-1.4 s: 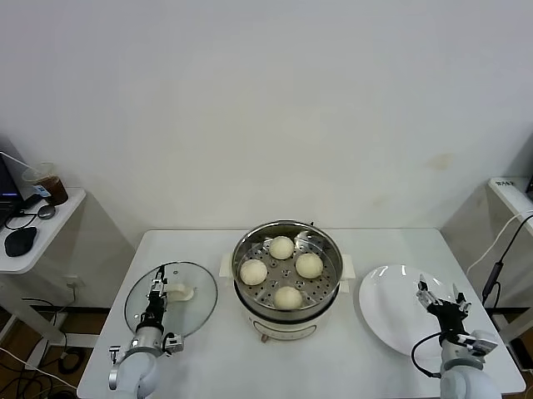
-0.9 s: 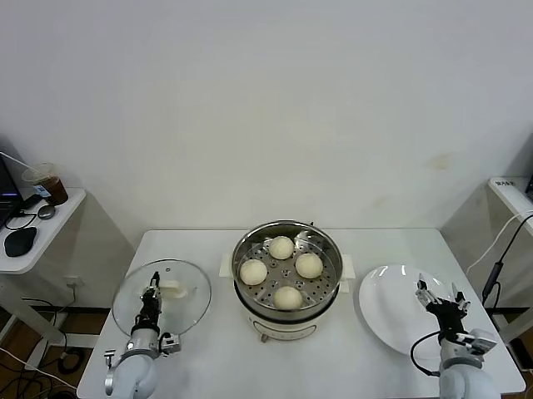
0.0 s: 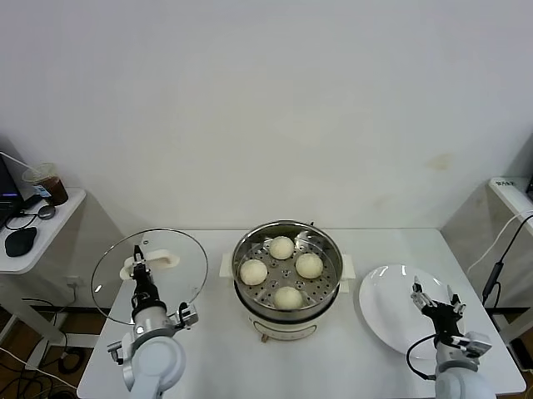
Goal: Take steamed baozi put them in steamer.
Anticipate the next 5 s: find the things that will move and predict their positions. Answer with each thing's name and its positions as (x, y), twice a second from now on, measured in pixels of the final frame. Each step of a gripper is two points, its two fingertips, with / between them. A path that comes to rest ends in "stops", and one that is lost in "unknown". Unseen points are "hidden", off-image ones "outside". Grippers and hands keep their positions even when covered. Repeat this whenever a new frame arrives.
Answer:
glass lid with white handle: (149, 277) (197, 268) (260, 267) (284, 264) (297, 261) (293, 263) (287, 264) stops
robot's left gripper: (137, 246)/(139, 248) (175, 235)/(177, 238) (241, 231)/(242, 234) (287, 225)/(287, 228) (292, 226)/(292, 229) (286, 229)/(286, 232) (283, 231)/(283, 234) (284, 233)/(284, 236) (287, 235)/(287, 242) (280, 232)/(281, 254) (262, 230)/(267, 255)

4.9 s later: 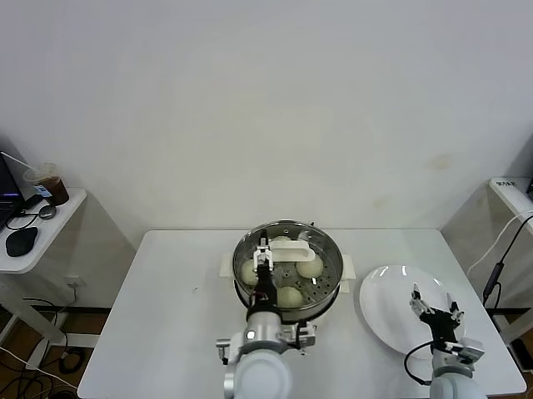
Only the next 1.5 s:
robot's left gripper: (268, 233)/(272, 258) (214, 217)/(234, 241) (164, 254)/(202, 265) (150, 309)/(189, 314)
robot's right gripper: (452, 294)/(420, 284) (443, 288)/(411, 281) (423, 296)/(390, 292) (412, 314)/(378, 315)

